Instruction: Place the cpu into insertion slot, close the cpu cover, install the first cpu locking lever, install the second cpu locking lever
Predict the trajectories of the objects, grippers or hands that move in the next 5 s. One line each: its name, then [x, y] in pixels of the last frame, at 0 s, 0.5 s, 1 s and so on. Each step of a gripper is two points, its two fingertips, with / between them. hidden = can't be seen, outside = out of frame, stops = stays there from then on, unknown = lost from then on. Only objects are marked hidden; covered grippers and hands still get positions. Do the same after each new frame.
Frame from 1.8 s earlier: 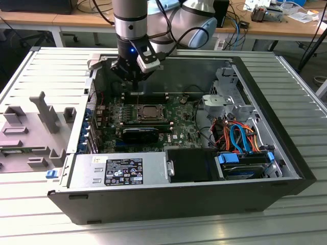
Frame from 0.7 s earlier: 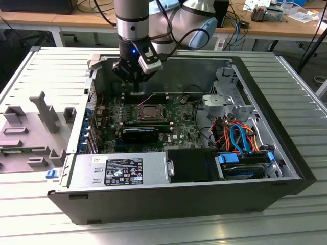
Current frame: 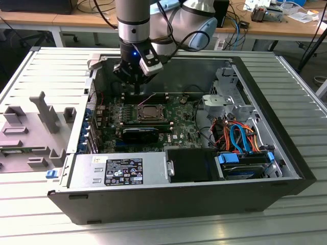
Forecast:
gripper: [138, 93]/[138, 93] [138, 95]/[138, 95] [139, 98]/[139, 98] [140, 100]/[139, 100] [142, 102]/[141, 102] [146, 103]/[146, 103] [148, 103]/[147, 103] [149, 103]/[149, 103] [151, 103]/[150, 103] [153, 104]/[152, 104] [154, 104]/[154, 104]

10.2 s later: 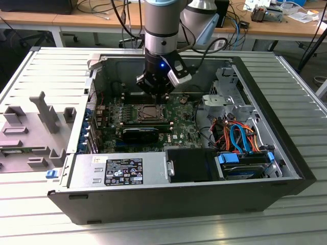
gripper: [158, 104]/[158, 104] [158, 101]/[158, 101] [159, 97]/[159, 97] [159, 96]/[159, 96] [159, 96]/[159, 96] [159, 96]/[159, 96] [159, 98]/[159, 98] [159, 101]/[159, 101] [160, 107]/[159, 107] [160, 110]/[159, 110] [160, 112]/[160, 112]

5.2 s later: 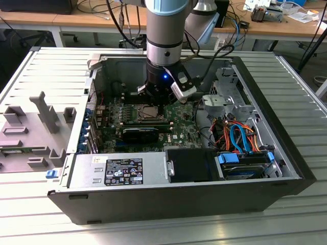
gripper: [160, 114]/[160, 114] [161, 117]/[161, 117] [161, 119]/[161, 119] [159, 120]/[158, 120] [155, 122]/[155, 122] [155, 123]/[155, 123] [159, 123]/[159, 123] [160, 122]/[159, 122] [159, 121]/[159, 121] [155, 122]/[154, 122] [155, 122]/[155, 122]

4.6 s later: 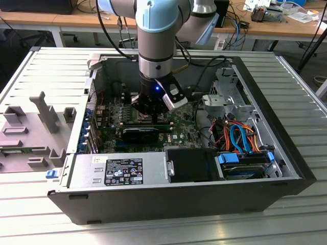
gripper: [155, 122]/[154, 122] [156, 122]/[156, 122] [159, 122]/[159, 122] [160, 122]/[160, 122] [160, 121]/[160, 121] [160, 121]/[160, 121] [157, 121]/[157, 121] [151, 121]/[151, 121] [145, 122]/[145, 122] [142, 122]/[142, 122] [137, 123]/[137, 123]

